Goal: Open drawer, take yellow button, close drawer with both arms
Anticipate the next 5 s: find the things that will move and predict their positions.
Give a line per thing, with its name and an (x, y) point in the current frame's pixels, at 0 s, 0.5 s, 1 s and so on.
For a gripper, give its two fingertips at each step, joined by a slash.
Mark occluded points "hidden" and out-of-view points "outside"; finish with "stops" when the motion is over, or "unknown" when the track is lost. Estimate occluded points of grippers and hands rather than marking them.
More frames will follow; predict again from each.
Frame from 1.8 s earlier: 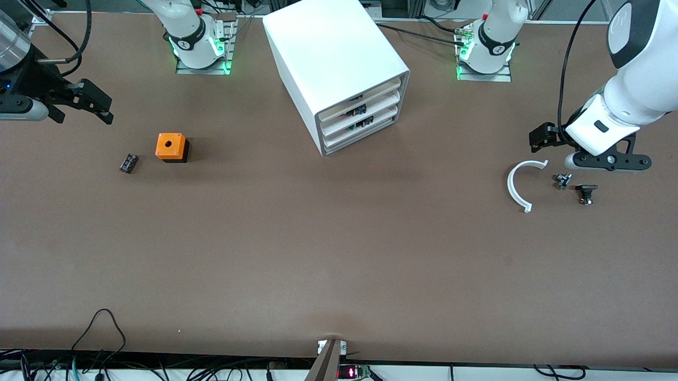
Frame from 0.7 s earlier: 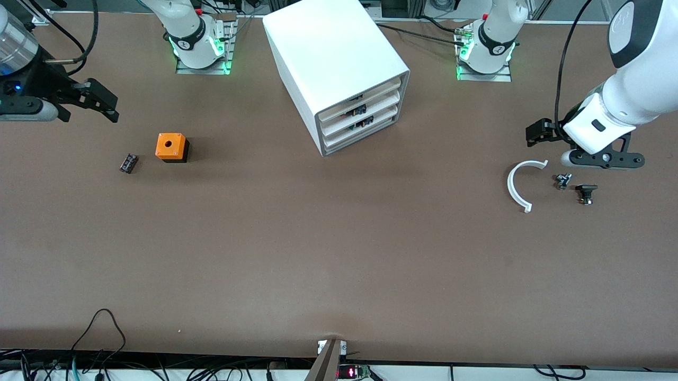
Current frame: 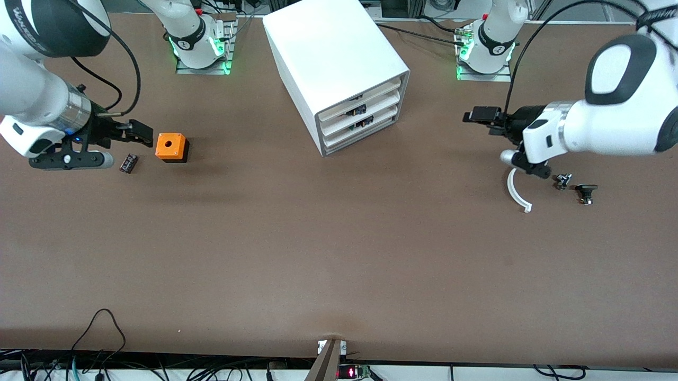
white top drawer: (344, 61) (344, 61) (344, 61) (344, 61) (344, 61) (344, 61) (344, 61) (346, 65) (350, 73) (354, 82) (360, 94)
robot's left gripper: (464, 118)/(488, 130) (440, 125)/(449, 146) (417, 108)/(418, 128) (409, 94)/(405, 114) (400, 88)/(395, 106) (391, 88)/(387, 105) (385, 85)/(381, 100) (381, 88)/(380, 92) (382, 90)/(381, 93) (388, 102)/(387, 105) (395, 115)/(394, 118)
robot's right gripper: (110, 145)/(150, 144) (140, 157)/(177, 161) (170, 156)/(203, 165) (204, 155)/(234, 170) (228, 157)/(256, 178) (252, 157)/(277, 181) (270, 156)/(292, 183) (285, 153)/(304, 180) (301, 149)/(319, 178) (316, 145)/(332, 175) (343, 129)/(359, 159)

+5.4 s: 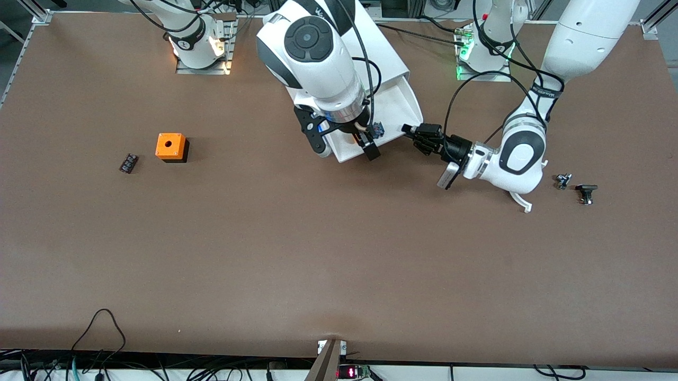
yellow button with black body: (369, 132) (371, 141) (374, 142) (374, 142) (367, 146) (336, 156) (295, 167) (253, 183) (211, 204) (168, 224) (153, 227)
robot's left gripper: (402, 128)/(401, 131) (406, 136)/(406, 139) (407, 139)/(407, 141) (410, 142)/(408, 149) (410, 142)/(408, 149) (413, 143)/(414, 148) (429, 152)/(435, 156) (440, 158)/(454, 159) (439, 168)/(455, 164) (408, 170)/(427, 163) (391, 169)/(419, 157)
robot's right gripper: (357, 126)/(373, 154) (368, 124)/(384, 151) (373, 120)/(389, 146) (373, 130)/(383, 145) (372, 136)/(379, 147) (355, 140)/(362, 153) (310, 145)/(321, 155) (236, 176)/(251, 182) (188, 195)/(204, 199) (164, 213)/(179, 214) (147, 216)/(161, 217)

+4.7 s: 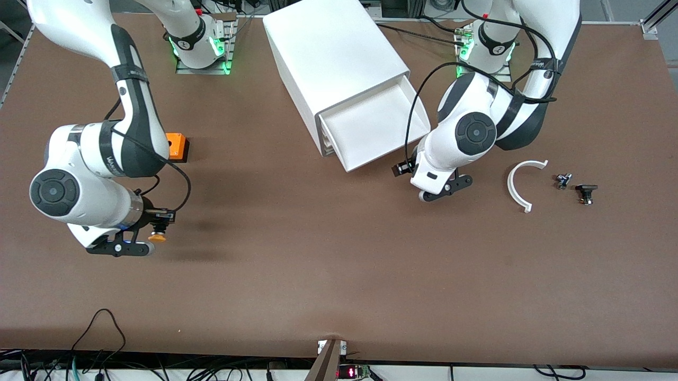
white top drawer: (371, 116) (371, 116) (368, 111) (360, 95) (352, 79) (347, 67) (344, 61) stops
yellow button with black body: (159, 229) (150, 226) (145, 225) (147, 225) stops
robot's left gripper: (399, 171)/(422, 162) (386, 166)/(413, 155) (379, 158)/(406, 147) (368, 143)/(396, 134) (358, 133)/(386, 124) (353, 123)/(381, 115) (349, 115)/(377, 107) (350, 119)/(379, 111) (392, 153)/(423, 146) (441, 169)/(475, 167) (494, 166)/(532, 172)
robot's right gripper: (154, 219)/(168, 220) (144, 217)/(157, 217) (140, 218)/(153, 218) (141, 220)/(153, 220) (145, 220)/(157, 220) (145, 221)/(157, 221) (142, 221)/(159, 221) (132, 223)/(160, 223) (127, 224)/(156, 224) (116, 212)/(148, 210) (95, 191)/(129, 188)

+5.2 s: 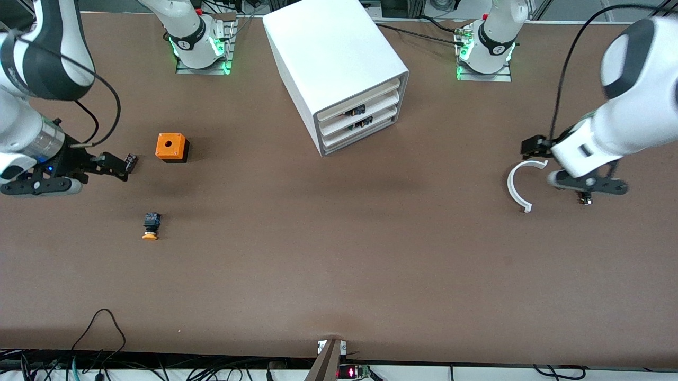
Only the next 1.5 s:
robot's left gripper: (525, 156)/(563, 162) (545, 136)/(588, 143) stops
robot's right gripper: (88, 180)/(124, 178) (72, 148)/(112, 147) (58, 129)/(100, 130) (50, 128)/(93, 128)

